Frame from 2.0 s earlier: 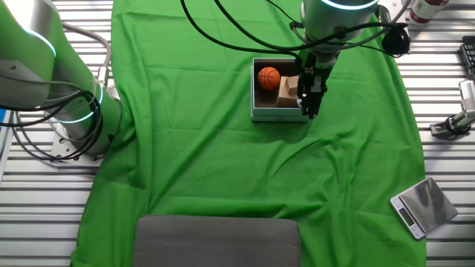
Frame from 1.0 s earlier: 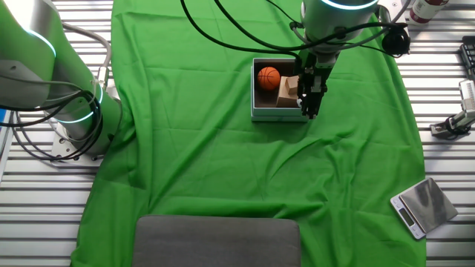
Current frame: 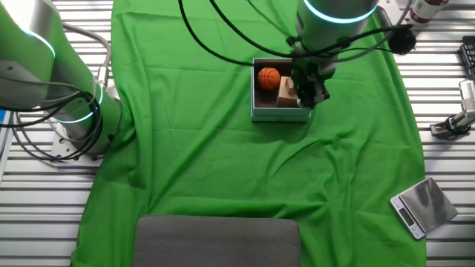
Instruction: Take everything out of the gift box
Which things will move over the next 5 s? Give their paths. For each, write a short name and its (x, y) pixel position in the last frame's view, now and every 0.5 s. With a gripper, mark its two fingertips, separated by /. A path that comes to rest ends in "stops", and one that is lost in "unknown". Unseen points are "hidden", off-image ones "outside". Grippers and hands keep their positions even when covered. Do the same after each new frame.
gripper: (298, 88)/(305, 104) (307, 99)/(308, 99) (323, 101)/(323, 101) (335, 102)/(335, 102) (335, 101)/(335, 101) (332, 96)/(332, 96) (323, 95)/(323, 95) (314, 92)/(314, 92) (315, 93)/(315, 93) (315, 92)/(315, 92) (305, 91)/(317, 96)

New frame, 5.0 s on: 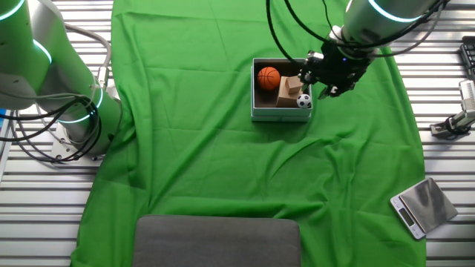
mini soccer ball: (304, 101) (304, 101) (304, 101) (300, 101) (296, 102) (289, 102) (265, 108) (267, 109) (274, 110) (278, 110) (278, 110)
gripper: (307, 91)/(316, 95) (297, 93)/(312, 100) (294, 97)/(309, 103) (296, 96)/(310, 103) (296, 96)/(311, 103) (293, 97)/(307, 103) (291, 96)/(305, 103) (286, 89)/(300, 96) (287, 81)/(301, 89) (288, 81)/(301, 89) (289, 76)/(306, 92)

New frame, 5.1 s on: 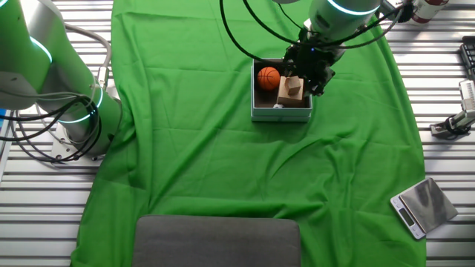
small wooden cube: (293, 85) (293, 85) (293, 85) (293, 85) (292, 85) (295, 84) (302, 93) (306, 98) (306, 98) (308, 103) (318, 122)
gripper: (290, 76)/(306, 93) (291, 75)/(303, 94) (289, 75)/(299, 94) (288, 77)/(297, 93) (290, 81)/(295, 90) (291, 80)/(298, 90) (299, 92)/(307, 101) (302, 98)/(311, 107) (302, 98)/(311, 107) (303, 102)/(312, 112) (314, 133)/(324, 142)

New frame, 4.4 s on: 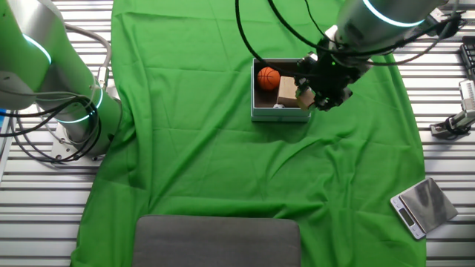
small wooden cube: (306, 99) (316, 118) (326, 138) (335, 154) (334, 153) (336, 153) (341, 156) (348, 164) (355, 173) (352, 175) (351, 175)
gripper: (302, 97)/(311, 106) (309, 117)/(318, 126) (320, 143)/(331, 151) (329, 150)/(339, 158) (328, 150)/(338, 158) (328, 149)/(338, 158) (336, 153)/(345, 162) (341, 160)/(350, 169) (347, 168)/(357, 176) stops

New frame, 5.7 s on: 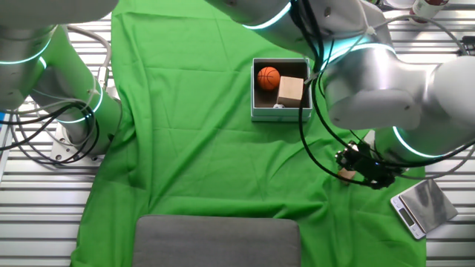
gripper: (345, 170)/(360, 180) (346, 153)/(368, 169) (333, 134)/(346, 146) (334, 137)/(335, 137) (334, 137)/(334, 137) (332, 131)/(332, 131) (315, 106)/(315, 106) (299, 96)/(299, 96) (299, 97)/(299, 97) (296, 95)/(303, 99) (290, 82)/(302, 90)

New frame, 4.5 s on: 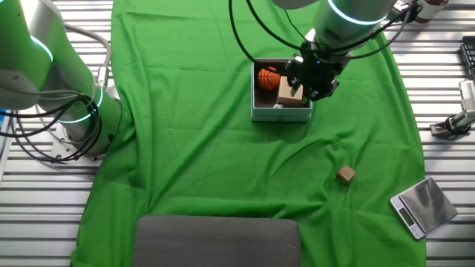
gripper: (296, 95)/(303, 99) (290, 82)/(302, 90) (283, 78)/(303, 89) (281, 81)/(302, 91) (277, 82)/(306, 91) (277, 81)/(306, 91) (277, 79)/(305, 92) (278, 80)/(305, 94) (277, 84)/(306, 95) stops

